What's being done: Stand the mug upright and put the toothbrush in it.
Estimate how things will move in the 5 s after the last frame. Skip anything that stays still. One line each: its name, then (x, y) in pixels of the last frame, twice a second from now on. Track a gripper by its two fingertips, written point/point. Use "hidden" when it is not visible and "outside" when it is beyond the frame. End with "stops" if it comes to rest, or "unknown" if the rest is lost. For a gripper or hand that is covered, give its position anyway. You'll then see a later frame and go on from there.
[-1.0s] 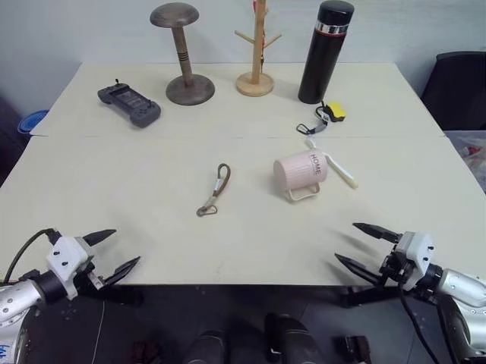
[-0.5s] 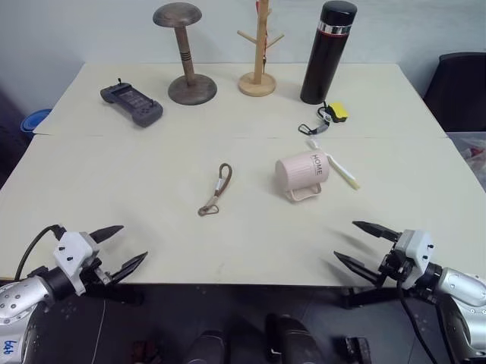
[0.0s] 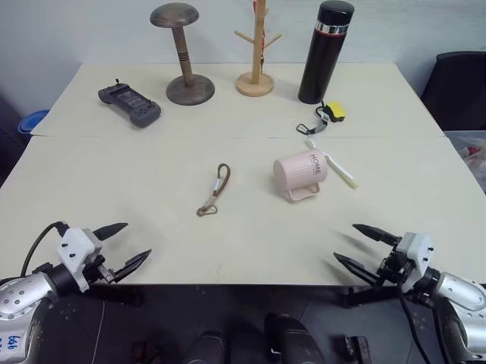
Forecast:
brown leather strap keychain: (216, 190) (216, 190) (210, 190) (153, 200) (70, 212) hidden (62, 224) (62, 224) (62, 224) (56, 226) (43, 236)
pink mug: (301, 173) (301, 173) (301, 173) (301, 173) (301, 173) (301, 173) (301, 173) (301, 173) (301, 172) (294, 166) (271, 157)
white toothbrush: (332, 162) (332, 162) (332, 162) (332, 162) (332, 162) (332, 162) (332, 162) (332, 162) (332, 162) (327, 159) (315, 156)
left gripper: (128, 224)/(152, 249) (146, 211)/(169, 229) (205, 190)/(218, 201) (155, 205)/(158, 209) (88, 215)/(94, 223) (121, 204)/(137, 226) (177, 204)/(191, 235) (215, 199)/(225, 233) (218, 199)/(227, 233) (195, 203)/(209, 235) (173, 206)/(192, 236)
right gripper: (352, 225)/(333, 253) (345, 210)/(325, 243) (347, 206)/(324, 239) (336, 203)/(313, 238) (329, 193)/(306, 229) (365, 203)/(339, 232) (379, 209)/(352, 234) (374, 205)/(347, 226) (342, 199)/(321, 204) (302, 178)/(293, 181) (283, 163)/(277, 167)

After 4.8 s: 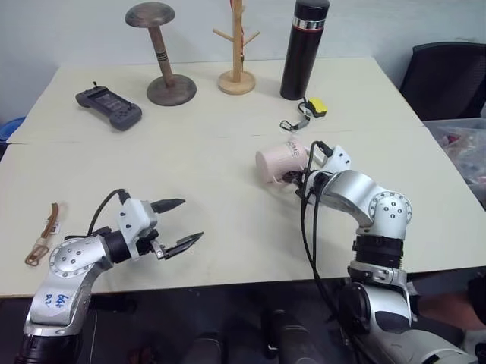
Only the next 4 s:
brown leather strap keychain: (45, 234) (41, 238) (49, 231) (60, 224) (57, 225) (56, 226) (56, 226) (50, 230) (45, 233)
pink mug: (283, 163) (254, 147) (221, 180) (218, 194) (212, 195) (212, 195) (214, 195) (209, 196) (206, 197)
white toothbrush: (315, 156) hidden (323, 158) (330, 160) (325, 159) (321, 157) (319, 154) (267, 145) (205, 161)
left gripper: (186, 201)/(204, 232) (154, 215)/(176, 241) (134, 222)/(157, 246) (144, 211)/(164, 239) (156, 193)/(173, 223) (159, 193)/(176, 224) (160, 198)/(177, 229) (154, 199)/(172, 227) (152, 198)/(171, 224)
right gripper: (289, 174)/(283, 178) (274, 145)/(269, 150) (244, 156)/(237, 168) (319, 181)/(300, 205) (363, 174)/(341, 198) (351, 169)/(337, 184) (330, 165)/(326, 170) (278, 151)/(273, 160) (220, 154)/(211, 171)

